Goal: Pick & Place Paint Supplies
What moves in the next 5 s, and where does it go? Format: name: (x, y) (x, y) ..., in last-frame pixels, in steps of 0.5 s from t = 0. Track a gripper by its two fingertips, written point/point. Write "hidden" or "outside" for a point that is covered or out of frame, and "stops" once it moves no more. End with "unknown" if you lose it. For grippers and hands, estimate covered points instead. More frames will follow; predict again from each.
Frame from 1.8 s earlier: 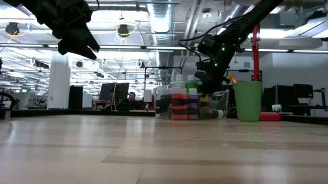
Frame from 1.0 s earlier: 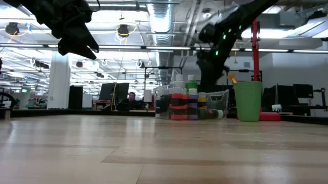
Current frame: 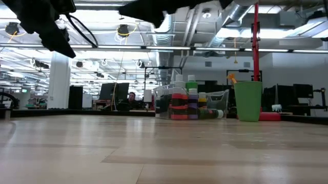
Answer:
small pink paint bottle: hidden hidden hidden hidden hidden hidden (141, 52) (196, 68) (199, 92) (200, 105) (199, 105)
robot's left gripper: (73, 50)/(67, 40) (73, 50)/(68, 40) (74, 49)/(68, 39) (74, 49)/(68, 39) (75, 49)/(70, 39) (75, 49)/(70, 39) (75, 49)/(70, 39) (82, 48)/(80, 41) (84, 48)/(83, 41) stops
robot's right gripper: outside/(125, 10) outside outside outside outside outside/(17, 16) (138, 25)/(138, 31) (190, 58)/(193, 60) (194, 83)/(198, 84) (191, 97)/(196, 98) (189, 99)/(194, 100)

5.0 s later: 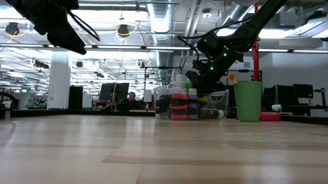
small red paint bottle: hidden hidden hidden hidden hidden hidden hidden hidden hidden (144, 15) (190, 50)
robot's left gripper: (84, 48)/(83, 41) (84, 48)/(83, 41) (84, 48)/(83, 41) (84, 48)/(83, 41) (84, 47)/(83, 41) (84, 47)/(84, 40) (83, 28)/(83, 17) (72, 42)/(66, 29) (74, 43)/(66, 30) (81, 35)/(72, 24) (90, 47)/(86, 38)
robot's right gripper: (189, 99)/(194, 100) (190, 96)/(198, 97) (184, 50)/(189, 57) outside/(130, 12) outside outside outside outside outside outside (184, 39)/(185, 42)

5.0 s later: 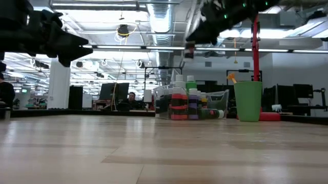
small red paint bottle: (190, 50) (203, 80) (208, 88) (206, 96) (203, 104) stops
robot's left gripper: (90, 47)/(86, 38) (91, 56)/(90, 48) (92, 59)/(91, 52) (92, 59)/(91, 52) stops
robot's right gripper: (184, 39)/(185, 42) (198, 72)/(200, 73) (202, 83)/(205, 85) (197, 96)/(199, 97) (196, 102)/(200, 104) (197, 90)/(202, 93) (207, 17)/(207, 23) (231, 32)/(231, 32) (246, 32)/(246, 32) (253, 41)/(253, 41) (249, 58)/(249, 58)

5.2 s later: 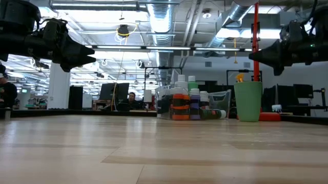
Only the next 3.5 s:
robot's left gripper: (93, 57)/(93, 50) (93, 57)/(93, 50) (93, 54)/(92, 46) (88, 28)/(82, 18) (88, 28)/(82, 17) stops

